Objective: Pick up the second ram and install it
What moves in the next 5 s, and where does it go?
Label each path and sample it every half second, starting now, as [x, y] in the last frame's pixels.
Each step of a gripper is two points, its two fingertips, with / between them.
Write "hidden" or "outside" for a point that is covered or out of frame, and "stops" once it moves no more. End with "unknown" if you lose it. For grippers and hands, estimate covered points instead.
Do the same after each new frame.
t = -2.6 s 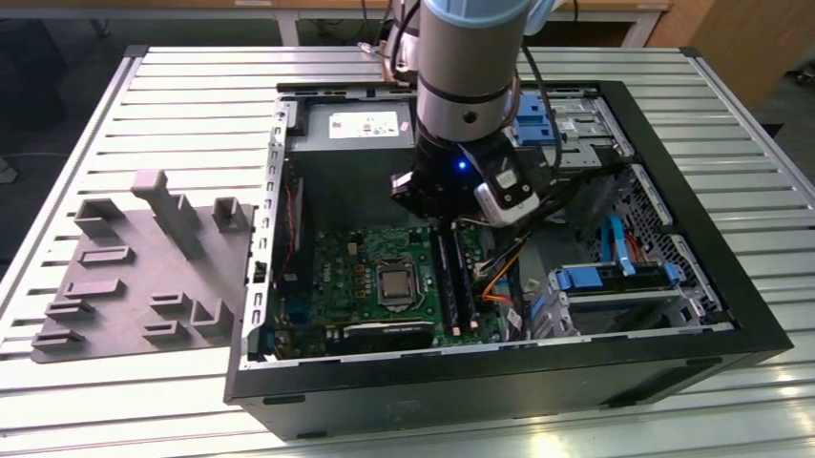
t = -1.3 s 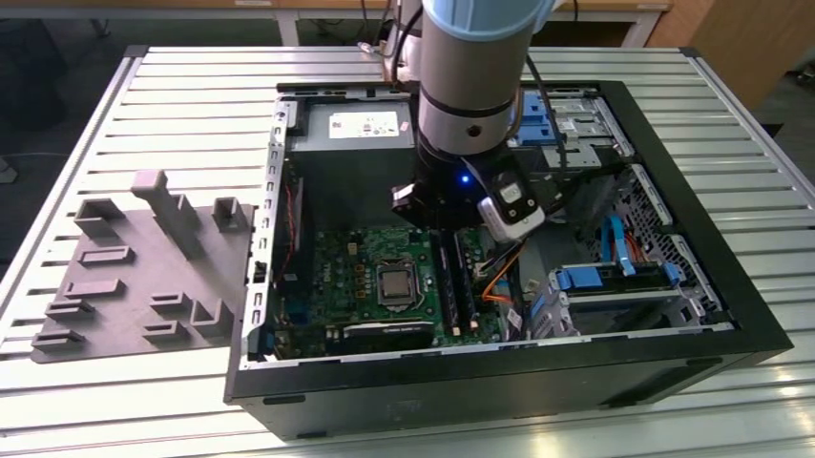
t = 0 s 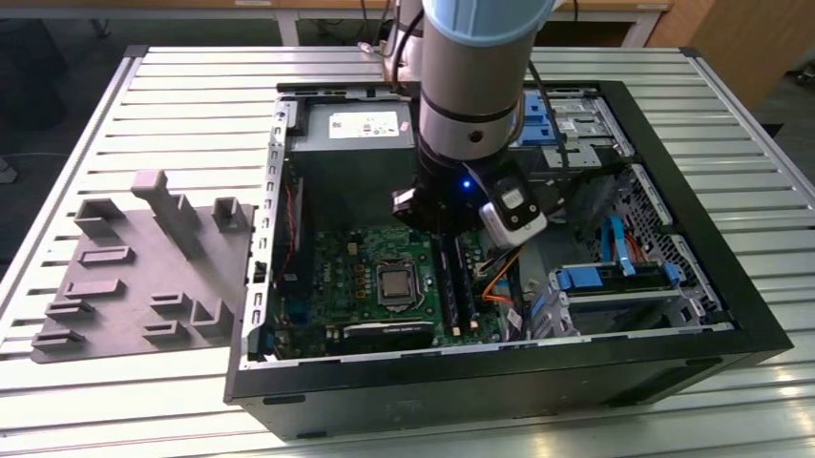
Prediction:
gripper: [448, 248]/[447, 248] [448, 252]/[448, 252] [449, 257]/[449, 257] [450, 262]/[450, 262] [451, 267]/[450, 267] [452, 271]/[451, 271] [453, 275]/[452, 276] [453, 281]/[453, 281] [454, 286]/[454, 286] stops

